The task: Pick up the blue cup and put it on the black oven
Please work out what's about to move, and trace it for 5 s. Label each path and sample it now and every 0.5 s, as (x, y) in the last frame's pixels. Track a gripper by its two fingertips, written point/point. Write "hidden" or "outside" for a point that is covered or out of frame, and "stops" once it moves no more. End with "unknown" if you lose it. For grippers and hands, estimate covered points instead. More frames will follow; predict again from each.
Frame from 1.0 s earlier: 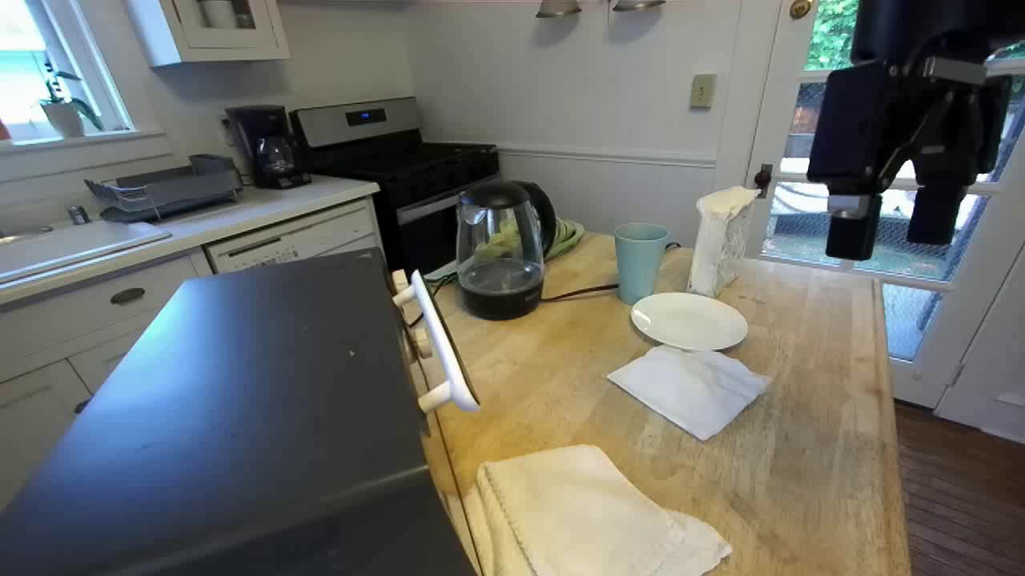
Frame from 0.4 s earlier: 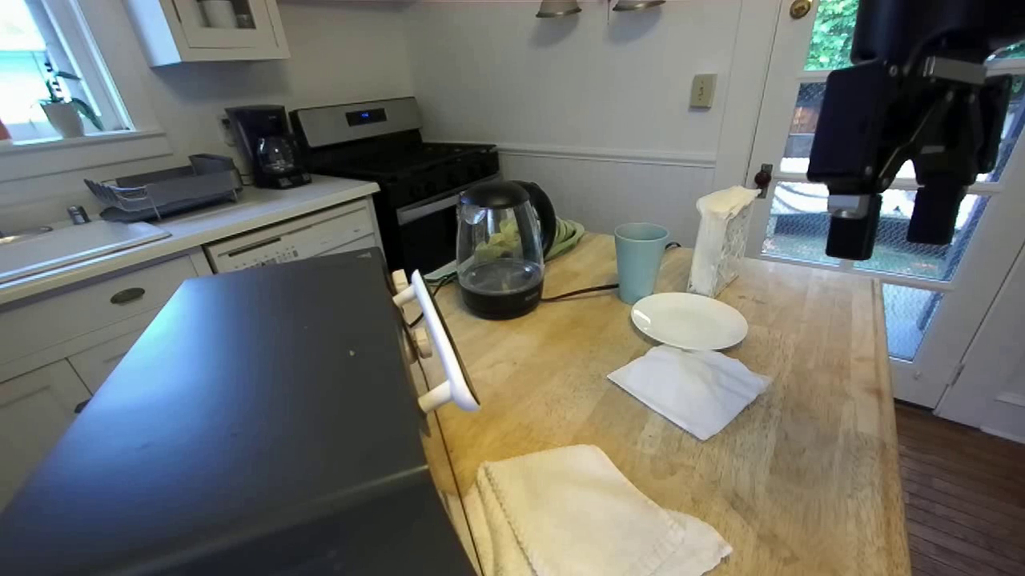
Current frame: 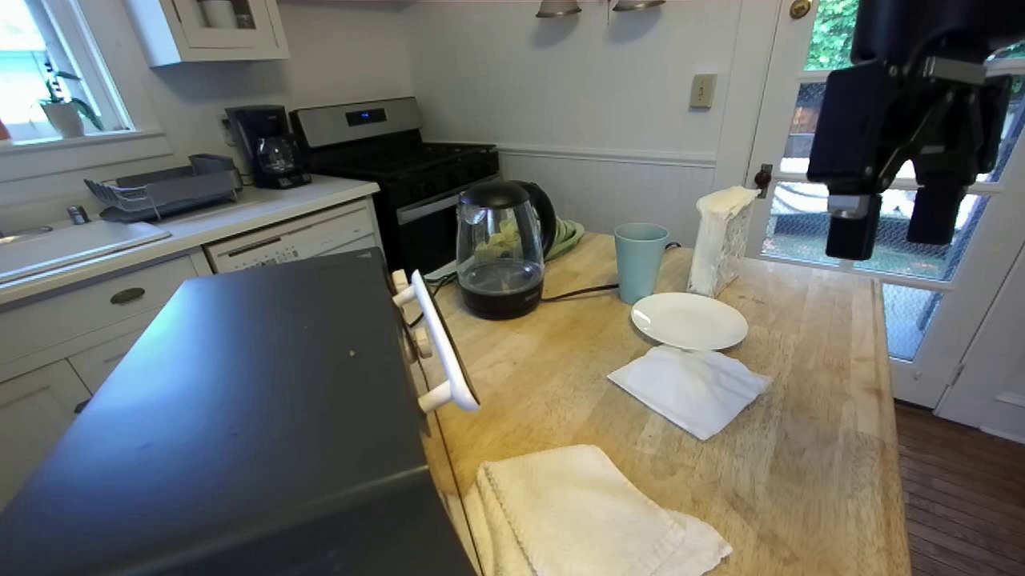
blue cup: (639, 262) (639, 262) (639, 262) (639, 262) (639, 262) (639, 262) (639, 262) (639, 262) (640, 262) (648, 255) (645, 208)
gripper: (924, 241)/(848, 256) (826, 181)/(763, 202) (716, 166)/(667, 182) (698, 173)/(657, 192) (697, 175)/(656, 194) (670, 201)/(634, 223) (650, 212)/(619, 237) (638, 227)/(613, 248) (635, 237)/(623, 247) (635, 242)/(634, 243) (628, 203)/(627, 204)

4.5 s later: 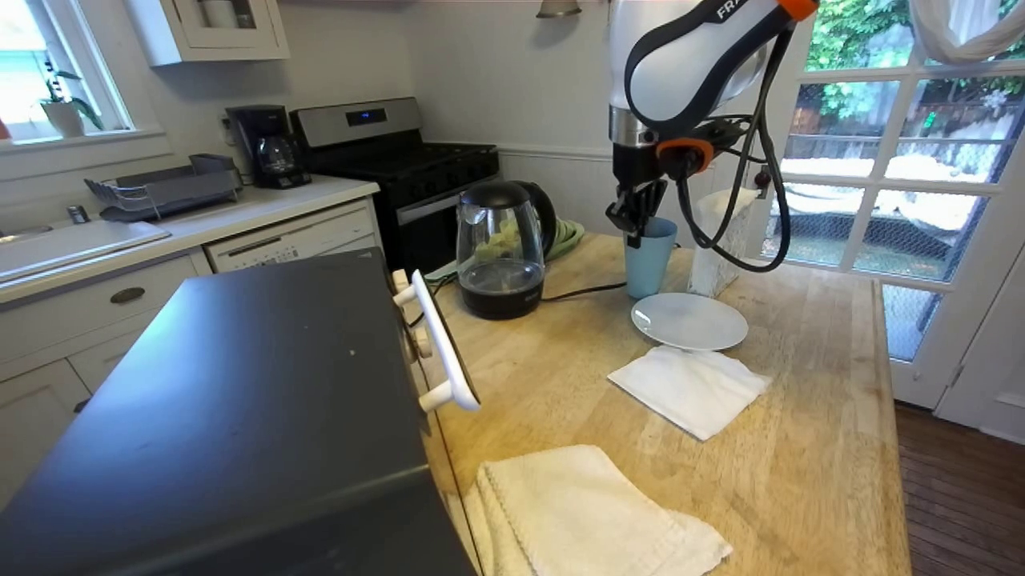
blue cup: (649, 258) (645, 211) (641, 165) (659, 157) (644, 161) (539, 163) (395, 169) (297, 201) (239, 216) stops
gripper: (636, 243)/(634, 244) (628, 207)/(627, 208) (638, 138)/(638, 140) (678, 114)/(679, 115) (679, 120)/(680, 121) (553, 125)/(555, 126) (419, 118)/(421, 119) (324, 167)/(327, 168) (267, 176)/(277, 178) (240, 122)/(304, 139) outside/(372, 9)

